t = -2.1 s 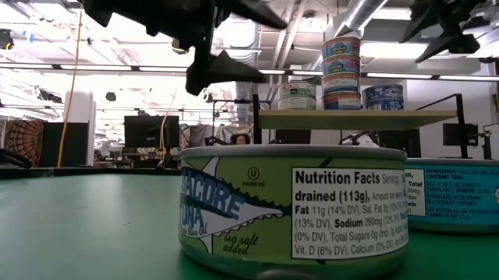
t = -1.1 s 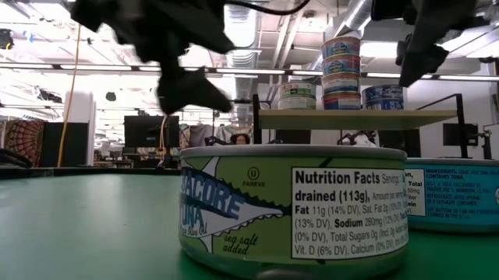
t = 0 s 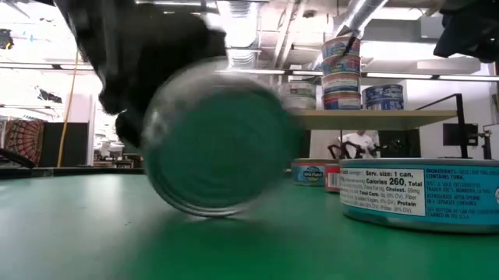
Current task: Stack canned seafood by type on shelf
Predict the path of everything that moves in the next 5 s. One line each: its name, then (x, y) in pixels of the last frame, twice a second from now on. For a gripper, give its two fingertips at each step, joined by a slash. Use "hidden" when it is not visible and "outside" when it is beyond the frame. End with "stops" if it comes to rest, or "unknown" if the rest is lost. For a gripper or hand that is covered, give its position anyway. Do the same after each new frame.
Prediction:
green tuna can: (222, 140) (247, 148) (271, 156) (293, 162) (302, 162) (307, 162) stops
pink and blue salmon can: (315, 172) (315, 172) (315, 172) (315, 172) (315, 172) (315, 172) (301, 172) (288, 172) (280, 173) (280, 173) (276, 173)
robot's left gripper: (186, 193)/(200, 187) (162, 148)/(171, 149) (250, 106)/(280, 94) (252, 137)/(286, 130) (261, 145)/(288, 131) (257, 129)/(283, 109) (201, 105)/(221, 96) (200, 108)/(212, 102) (219, 122)/(236, 101) (253, 160)/(268, 145) (251, 167)/(255, 163)
robot's right gripper: (453, 17)/(443, 55) (436, 9)/(430, 46) (366, 4)/(373, 36) (384, 33)/(394, 56) (389, 107)/(400, 123) (323, 111)/(340, 122) (315, 148)/(335, 151) (288, 142)/(306, 151) (305, 81)/(321, 99) (340, 26)/(352, 58) (357, 39)/(369, 68)

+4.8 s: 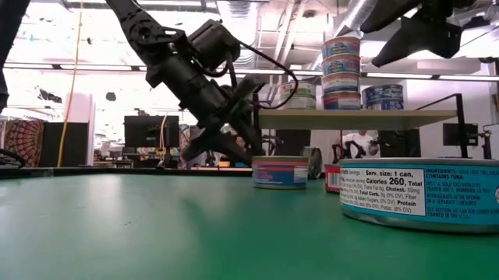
pink and blue salmon can: (280, 173) (270, 173) (237, 157) (217, 158) (217, 158) (218, 158) (235, 140) (288, 16) (307, 7) (315, 14) (318, 7)
robot's left gripper: (253, 165)/(263, 156) (248, 168)/(248, 167) (202, 179)/(202, 179) (179, 117)/(181, 116) (202, 127)/(232, 108) (207, 159)/(239, 154) (234, 135)/(244, 135) (284, 11)/(290, 6) outside (318, 2)/(319, 16) outside/(321, 10)
robot's right gripper: (365, 34)/(375, 65) (350, 43)/(361, 71) (341, 47)/(353, 75) (329, 46)/(341, 74) (321, 46)/(332, 73) (332, 38)/(341, 67) (355, 27)/(355, 58) (409, 11)/(403, 44) outside/(370, 30) outside/(353, 21) outside

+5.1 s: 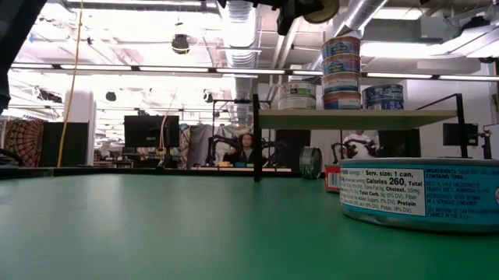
pink and blue salmon can: (319, 5) (318, 2) (315, 1) (317, 1) (321, 4) (345, 16) (342, 28) (338, 31) (338, 28) (342, 30) (342, 30)
robot's left gripper: outside/(323, 5) outside outside/(320, 1) outside/(324, 0) outside/(325, 4) outside (302, 31)/(311, 14) (307, 24)/(315, 9) (310, 17)/(316, 1) (317, 17)/(326, 4) (316, 15)/(325, 2)
robot's right gripper: outside outside outside/(330, 7) outside/(330, 9) outside/(333, 13) (350, 7)/(358, 24) (344, 21)/(354, 37) (340, 24)/(352, 42) (341, 17)/(352, 37) (345, 20)/(357, 40) (349, 8)/(361, 28)

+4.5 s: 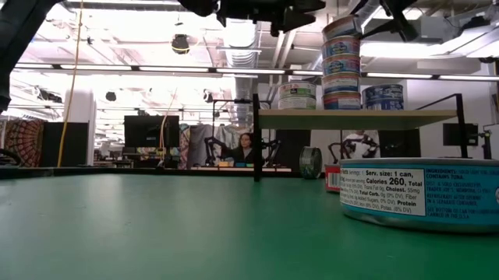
red tuna can: (356, 179) (356, 179) (356, 179) (356, 179) (356, 179) (356, 179) (310, 179) (296, 179) (294, 179) (286, 170) (253, 160)
robot's left gripper: (317, 17)/(326, 4) (316, 15)/(325, 2) outside (331, 19)/outside (304, 92)/(318, 74) (279, 135)/(298, 121) (272, 145)/(291, 132) (264, 160)/(284, 147) (279, 180)/(280, 180) (259, 177)/(259, 177) (225, 175)/(225, 175)
robot's right gripper: (345, 20)/(357, 40) (349, 8)/(361, 28) outside (359, 38)/(371, 64) (436, 132)/(433, 139) (445, 190)/(444, 182) (352, 170)/(352, 172) (379, 126)/(374, 135) (378, 122)/(378, 135) (379, 112)/(379, 132) (378, 112)/(380, 132)

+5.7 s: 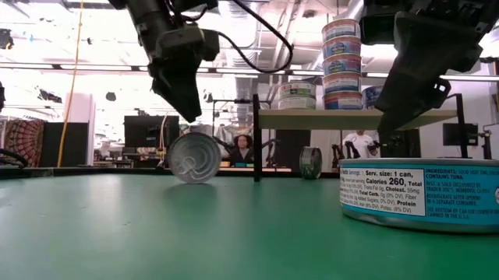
red tuna can: (194, 158) (168, 157) (158, 157) (200, 110) (292, 5) hidden hidden hidden hidden hidden (371, 30)
robot's left gripper: (192, 123)/(197, 118) (180, 141)/(174, 140) (164, 153)/(153, 150) (197, 116)/(195, 104) (287, 12)/outside outside outside outside outside (292, 6)/outside outside
robot's right gripper: (378, 112)/(380, 134) (359, 102)/(365, 127) (338, 103)/(348, 127) (322, 36)/(331, 71) outside/(355, 17) outside outside outside outside outside/(335, 2) (376, 22)/(382, 40)

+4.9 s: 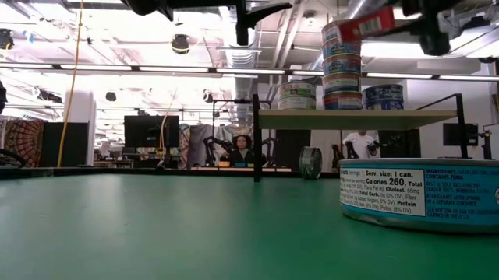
red tuna can: (366, 26) (387, 49) (394, 59) (391, 70) (380, 76) (381, 78) stops
robot's left gripper: (293, 2)/outside outside outside outside outside outside (293, 11)/outside (290, 30)/outside (293, 42)/outside (322, 144)/(357, 93) (323, 182)/(348, 161)
robot's right gripper: (370, 15)/(376, 34) (392, 37)/(399, 52) (402, 48)/(411, 59) (396, 61)/(406, 71) (383, 66)/(393, 77) (384, 66)/(400, 82) (394, 42)/(407, 62) (387, 3)/(393, 29) outside outside outside

